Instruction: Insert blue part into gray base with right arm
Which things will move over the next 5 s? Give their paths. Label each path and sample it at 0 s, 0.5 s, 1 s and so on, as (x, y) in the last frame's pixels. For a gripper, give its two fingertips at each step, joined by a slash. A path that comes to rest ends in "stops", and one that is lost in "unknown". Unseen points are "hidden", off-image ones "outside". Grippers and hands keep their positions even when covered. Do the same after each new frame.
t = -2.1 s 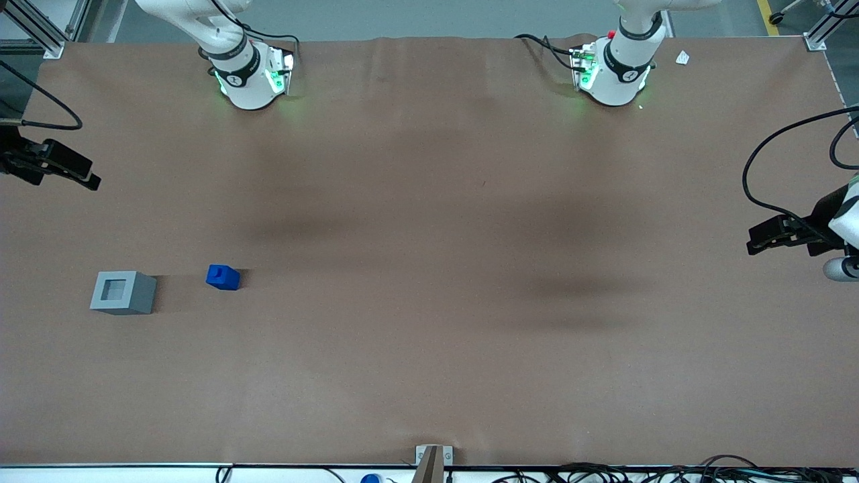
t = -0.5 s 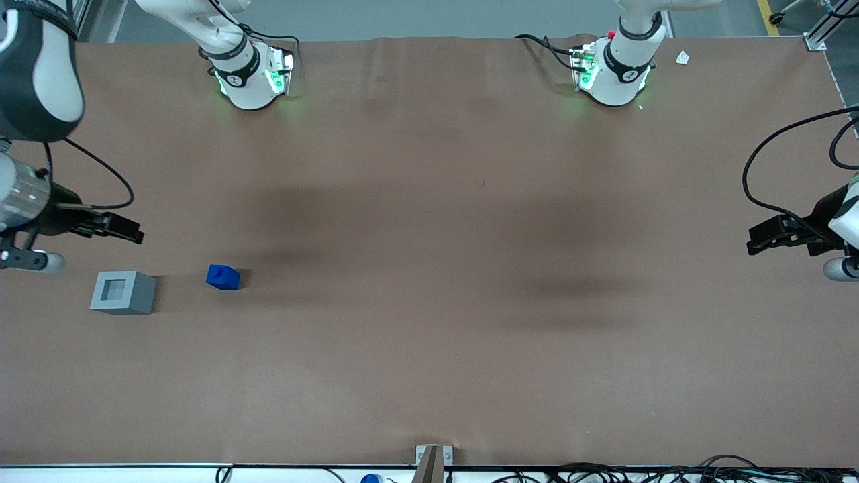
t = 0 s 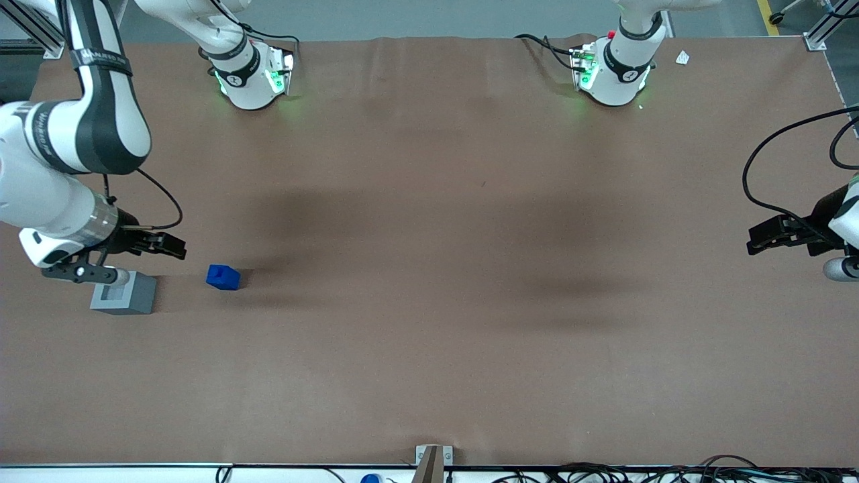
blue part: (223, 276) (223, 276) (223, 276) (223, 276) (223, 276) (224, 278) (223, 278) (210, 281) (168, 282) (122, 280) (104, 280)
gripper: (143, 251)/(183, 255) (170, 262)/(206, 265) (177, 269)/(212, 272) (185, 276)/(218, 279) (200, 277)/(229, 279) (209, 278)/(232, 280) (215, 280)/(234, 281) (198, 285)/(217, 287) (151, 282)/(171, 285) (99, 282)/(120, 285) (94, 282)/(114, 285)

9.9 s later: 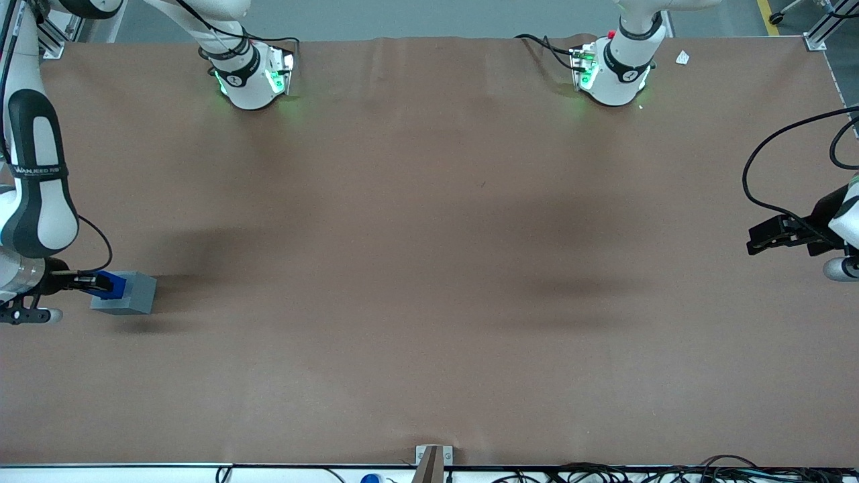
gripper: (92, 287)/(112, 288) (94, 286)/(114, 287) (96, 286)/(115, 286) (84, 285)/(120, 285) (81, 287)/(118, 287) (74, 288)/(113, 288) (84, 284)/(124, 287) (76, 264)/(119, 267) (47, 241)/(94, 243) (26, 205)/(78, 207) (40, 179)/(93, 180)

